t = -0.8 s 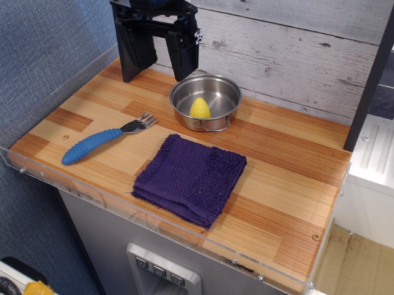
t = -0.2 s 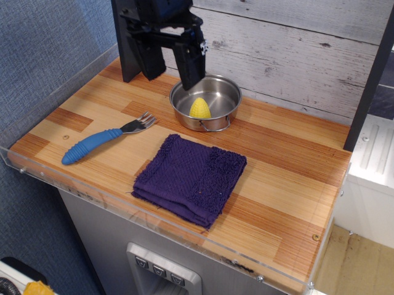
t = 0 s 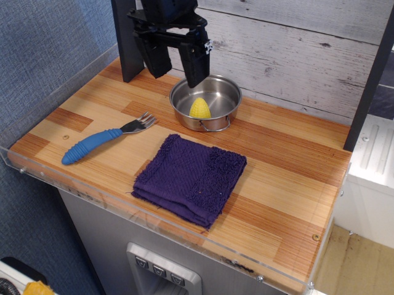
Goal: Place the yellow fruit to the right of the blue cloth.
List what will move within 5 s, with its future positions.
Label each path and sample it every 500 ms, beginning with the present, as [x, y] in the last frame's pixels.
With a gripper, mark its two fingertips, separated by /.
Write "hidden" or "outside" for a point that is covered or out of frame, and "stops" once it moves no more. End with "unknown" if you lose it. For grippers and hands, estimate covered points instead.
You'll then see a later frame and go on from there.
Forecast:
yellow toy corn: [200, 113] [200, 113] [200, 113] [200, 113] [200, 113] [200, 113] [200, 113] [201, 115] [200, 115] [196, 105] [204, 99]
black robot gripper: [160, 75]/[196, 84] [169, 55]/[204, 64] [175, 52]/[210, 62] [175, 66]/[210, 77] [177, 69]/[212, 81] [184, 81]/[218, 93] [188, 98]/[221, 110] [187, 105]/[219, 118] [189, 111]/[213, 120] [186, 102]/[206, 107] [191, 94]/[214, 100]

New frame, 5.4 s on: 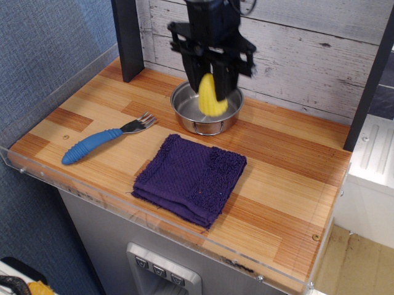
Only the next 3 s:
yellow toy corn: [212, 96] [243, 147] [275, 179] [291, 188] stops
black robot gripper: [198, 90]/[223, 98] [229, 138]/[255, 152] [264, 170]/[289, 185] [270, 180]/[303, 200] [254, 150]/[297, 172] [224, 80]/[270, 97] [180, 46]/[228, 60]

